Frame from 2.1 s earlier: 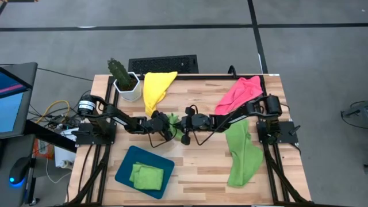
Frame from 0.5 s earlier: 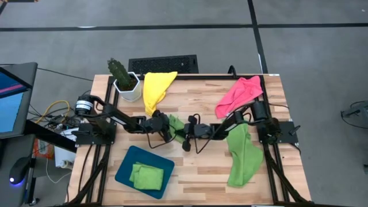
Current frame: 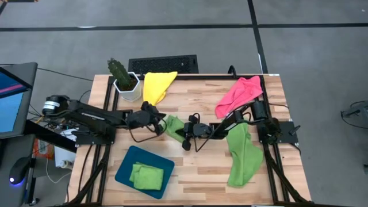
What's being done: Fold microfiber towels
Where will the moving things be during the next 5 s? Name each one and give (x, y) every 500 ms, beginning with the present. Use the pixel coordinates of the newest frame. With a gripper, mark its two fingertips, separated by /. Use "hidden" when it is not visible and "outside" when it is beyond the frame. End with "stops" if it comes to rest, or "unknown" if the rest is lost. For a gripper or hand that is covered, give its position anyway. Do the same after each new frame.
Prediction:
robot's left gripper: (166, 115)/(166, 115) (180, 126)/(180, 126) (173, 126)/(173, 126) (168, 123)/(168, 123) (169, 119)/(169, 119) (169, 121)/(169, 121) (169, 121)/(169, 121) (169, 121)/(169, 121) (169, 121)/(169, 121) (171, 121)/(171, 121) (150, 116)/(150, 116)
robot's right gripper: (176, 132)/(176, 131) (176, 132)/(176, 131) (175, 134)/(175, 134) (176, 137)/(176, 137) (176, 137)/(176, 137) (176, 137)/(176, 136) (180, 128)/(180, 127) (189, 128)/(195, 123) (179, 127)/(185, 124) (182, 129)/(183, 129) (180, 126)/(181, 125)

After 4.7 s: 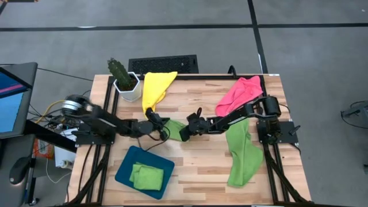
small folded green towel: (175, 129) (173, 124) (155, 139) (139, 154) (141, 161) (143, 167) (145, 172) (149, 171) (153, 169) stops
robot's left gripper: (170, 118)/(170, 118) (139, 116)/(139, 116) (134, 116)/(134, 116) stops
robot's right gripper: (182, 129)/(183, 129) (178, 123)/(178, 123) (159, 130)/(159, 129) (141, 156)/(142, 155) (140, 172)/(140, 171) (145, 173)/(146, 172) (150, 173)/(155, 167) (160, 172)/(164, 166) (161, 169)/(165, 163) (167, 169)/(170, 163) (161, 176)/(164, 169)

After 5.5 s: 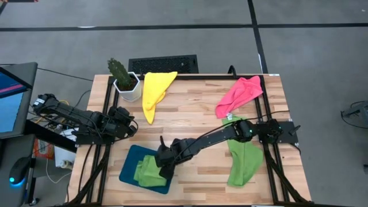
yellow towel: (156, 92) (156, 92) (156, 92) (156, 92) (156, 92) (156, 92) (156, 92) (158, 91) (164, 88) (170, 85) (176, 87)
robot's left gripper: (135, 117)/(135, 117) (135, 117)/(135, 117) (135, 117)/(135, 117) (139, 118)/(139, 118) (143, 106)/(144, 107) (142, 105)/(147, 109) (145, 109)/(150, 112) (153, 112)/(155, 113) (168, 100)/(169, 100) (168, 85)/(168, 85) (168, 84)/(168, 84)
robot's right gripper: (166, 166)/(170, 156) (152, 171)/(156, 159) (148, 171)/(150, 166) (152, 151)/(154, 146) (179, 112)/(183, 103) (190, 90)/(192, 79) (189, 93)/(192, 84) (188, 95)/(191, 86) (188, 100)/(191, 91) (180, 108)/(182, 98) (176, 104)/(179, 95)

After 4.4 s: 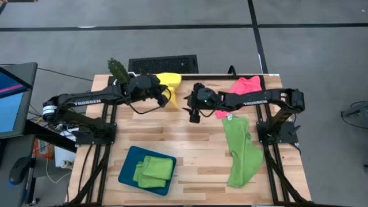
yellow towel: (169, 85) (175, 87) (181, 89) (187, 91) (195, 106) (197, 113) (197, 114) (197, 114) (197, 113) (197, 112) (189, 102)
robot's left gripper: (167, 86)/(167, 86) (168, 84)/(168, 84) (167, 82)/(167, 82) (169, 77)/(169, 77) (169, 95)/(171, 101) (182, 119)/(180, 129) (191, 134)/(187, 143) (190, 139)/(186, 147) (190, 139)/(188, 143) (187, 131)/(187, 131) (166, 82)/(166, 82)
robot's right gripper: (183, 108)/(184, 98) (177, 104)/(180, 95) (179, 100)/(179, 99) (204, 77)/(204, 77) (209, 97)/(209, 97) (204, 112)/(204, 112) (204, 115)/(204, 115) (204, 115)/(204, 115) (203, 115)/(204, 115) (207, 109)/(207, 109) (212, 84)/(212, 83)

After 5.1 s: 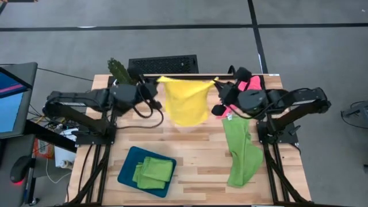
yellow towel: (187, 100) (187, 94) (187, 91) (188, 88) (188, 89) (190, 109) (190, 111) (190, 111) (190, 108) stops
robot's left gripper: (163, 77)/(163, 77) (160, 73)/(160, 73) (158, 38)/(158, 38) (159, 57)/(159, 57) (160, 106)/(160, 106) (163, 127)/(163, 127) (164, 130)/(164, 130) (165, 124)/(165, 124) (165, 107)/(165, 107) (167, 103)/(167, 103) (167, 102)/(167, 102)
robot's right gripper: (213, 81)/(213, 80) (213, 71)/(213, 71) (214, 38)/(215, 37) (211, 61)/(211, 61) (208, 104)/(208, 104) (209, 124)/(209, 124) (211, 130)/(211, 130) (213, 125)/(213, 125) (212, 107)/(213, 107) (213, 101)/(213, 101) (211, 97)/(211, 97)

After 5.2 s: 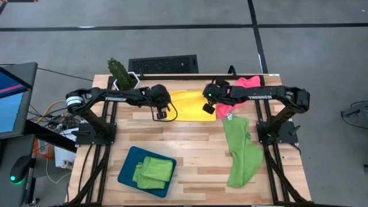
robot's left gripper: (167, 103)/(167, 103) (165, 100)/(165, 100) (168, 98)/(168, 98) (168, 101)/(168, 101) (168, 95)/(170, 101) (163, 88)/(166, 95) (173, 102)/(172, 110) (171, 112)/(169, 120) (169, 113)/(167, 121) (168, 114)/(166, 120) (168, 118)/(168, 119)
robot's right gripper: (210, 95)/(210, 95) (208, 97)/(208, 97) (211, 95)/(211, 95) (210, 98)/(210, 98) (212, 96)/(214, 94) (210, 94)/(215, 88) (209, 98)/(212, 91) (210, 118)/(212, 110) (211, 123)/(212, 116) (210, 123)/(212, 118) (213, 122)/(213, 121)

